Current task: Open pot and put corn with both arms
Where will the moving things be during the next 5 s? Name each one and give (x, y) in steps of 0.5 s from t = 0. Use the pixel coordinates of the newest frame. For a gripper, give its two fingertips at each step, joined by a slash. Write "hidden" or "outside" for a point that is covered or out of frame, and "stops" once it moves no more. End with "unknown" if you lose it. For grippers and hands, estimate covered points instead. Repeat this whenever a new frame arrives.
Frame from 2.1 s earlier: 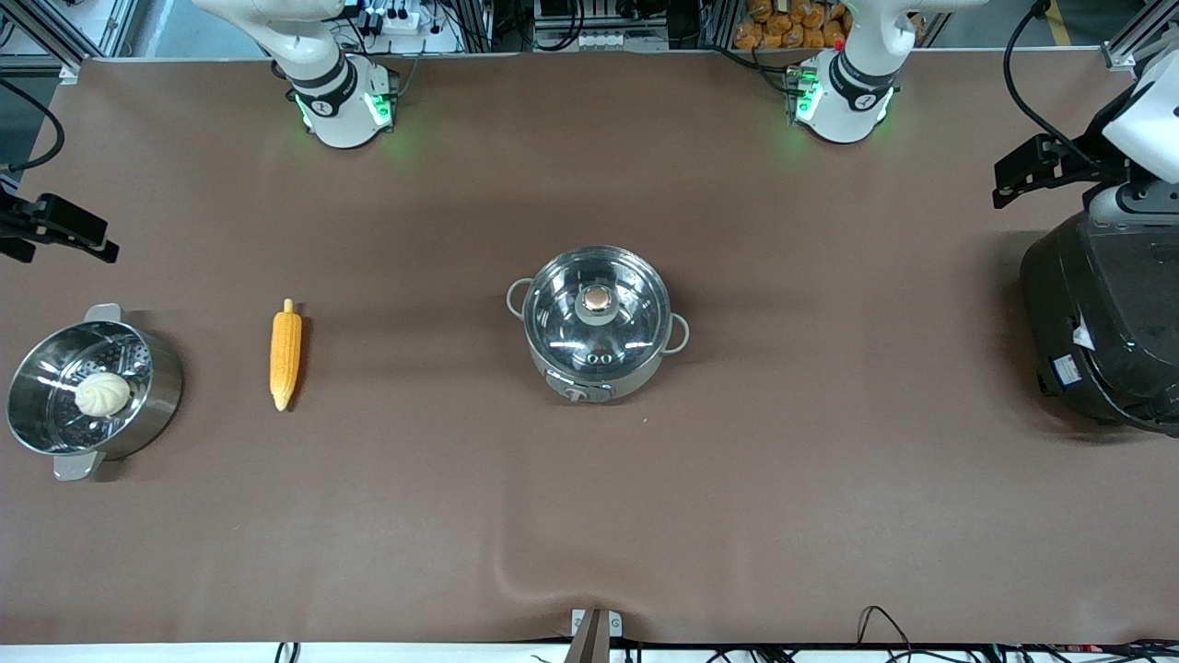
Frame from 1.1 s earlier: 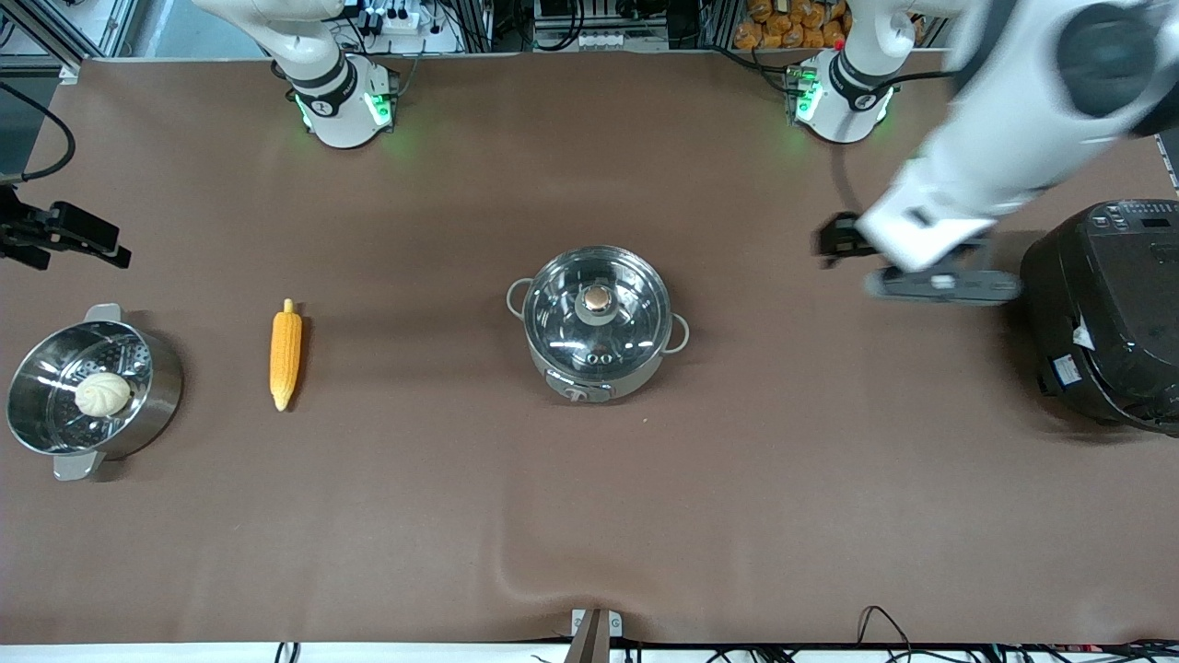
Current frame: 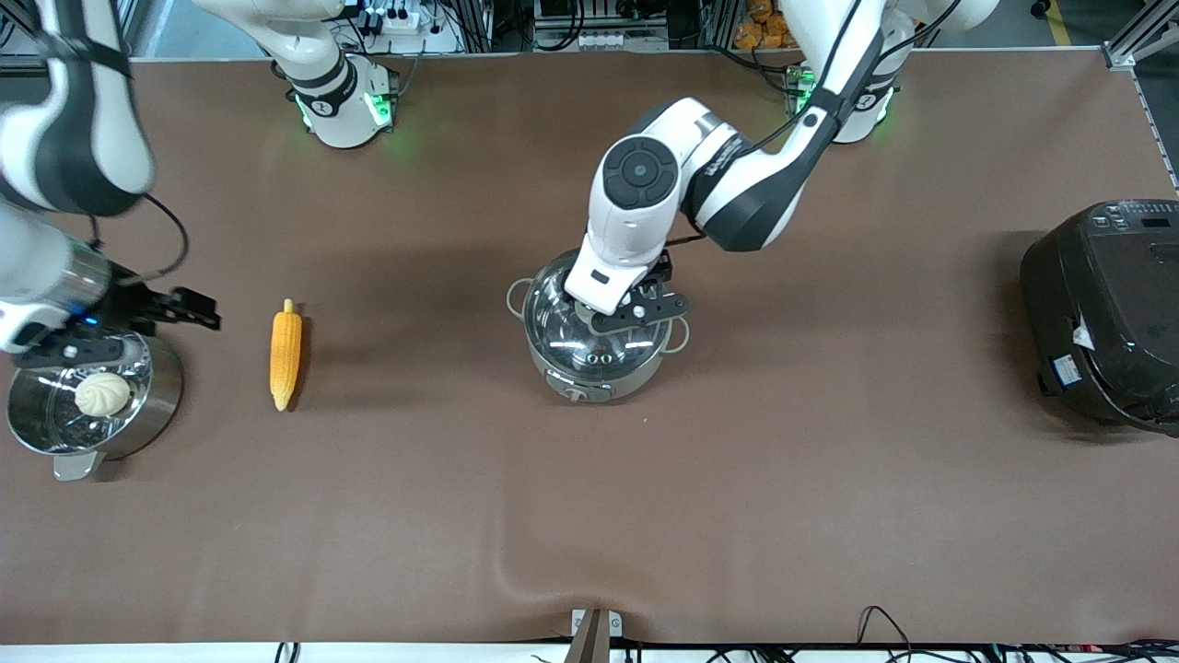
yellow corn cob: (286, 354) (286, 354) (286, 354) (289, 353) (299, 351) (308, 348) (440, 338) (595, 326) (589, 344) (601, 324) (601, 324)
glass pot lid with knob: (597, 311) (597, 311) (597, 311) (620, 309) (676, 302) (731, 296) (806, 315) (884, 339) (860, 351) (851, 346) (844, 352)
robot's left gripper: (585, 299)/(641, 286) (572, 302)/(626, 289) (576, 304)/(621, 293) (581, 303)/(609, 297) (588, 298)/(617, 291) (685, 276)/(719, 267) (884, 312)/(919, 306) (882, 335)/(912, 329) (857, 345)/(883, 340) (847, 340)/(873, 336) (841, 345)/(866, 341)
robot's right gripper: (154, 329)/(214, 323) (231, 343)/(282, 337) (253, 341)/(301, 336) (263, 351)/(308, 348) (275, 352)/(296, 351) (294, 347)/(310, 348) (427, 323)/(446, 326) (591, 309)/(608, 313) (572, 326)/(608, 336) (514, 301)/(569, 319) (319, 314)/(385, 331)

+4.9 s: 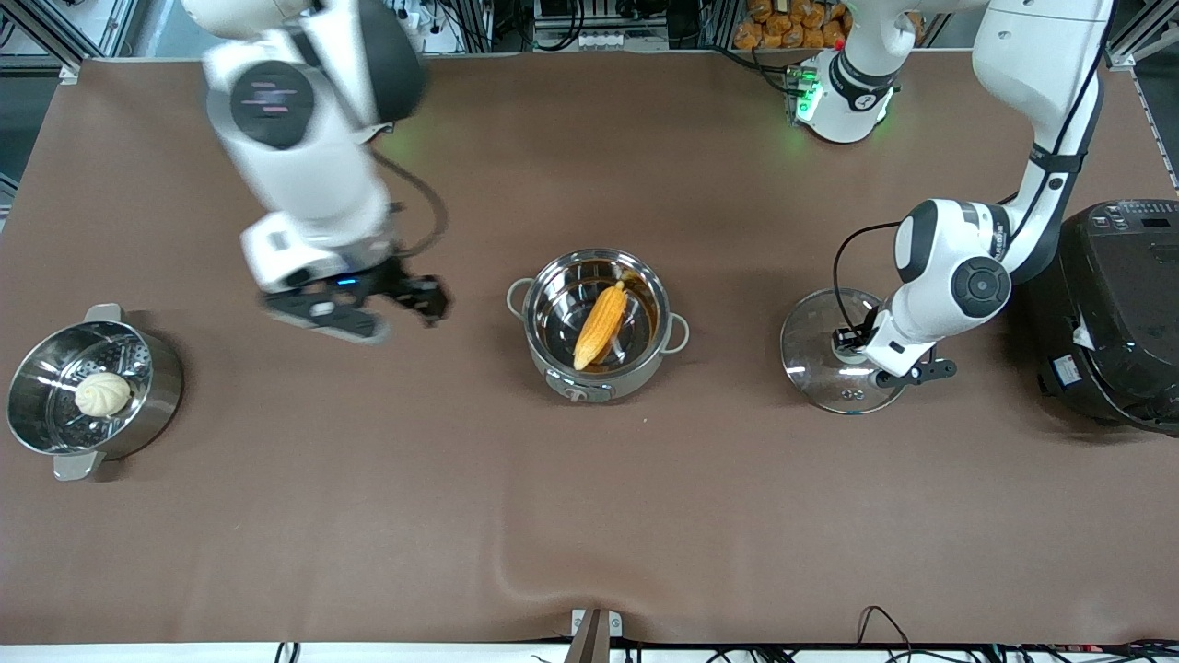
robot's left gripper: (842, 345)/(867, 340) (844, 356)/(892, 347) (927, 332)/(993, 320) (968, 282)/(1040, 269) (984, 266)/(1058, 254) (991, 252)/(1066, 242) (993, 233)/(1068, 224) (1006, 233)/(1083, 227) (1005, 232)/(1081, 226) stops
robot's right gripper: (370, 302)/(434, 320) (206, 315)/(270, 326) (122, 285)/(190, 295) (87, 287)/(157, 287) (60, 283)/(132, 279) stops

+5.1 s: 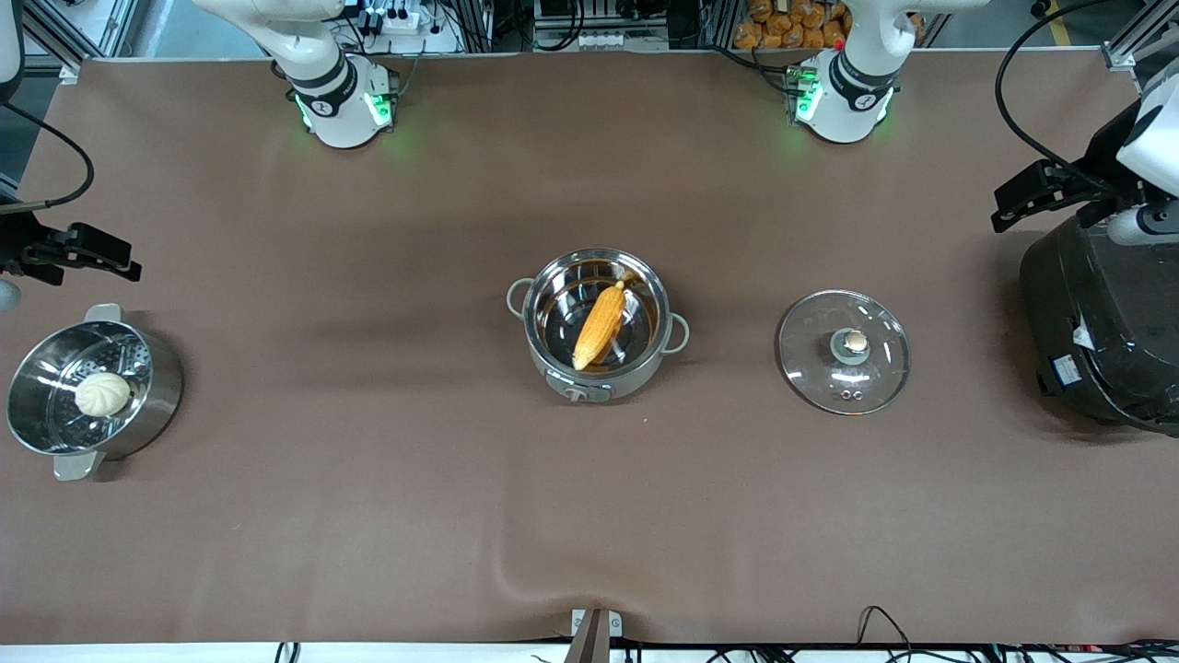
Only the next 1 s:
robot's right gripper: (63, 278)/(135, 274) (59, 266)/(131, 262) (37, 251)/(115, 249)

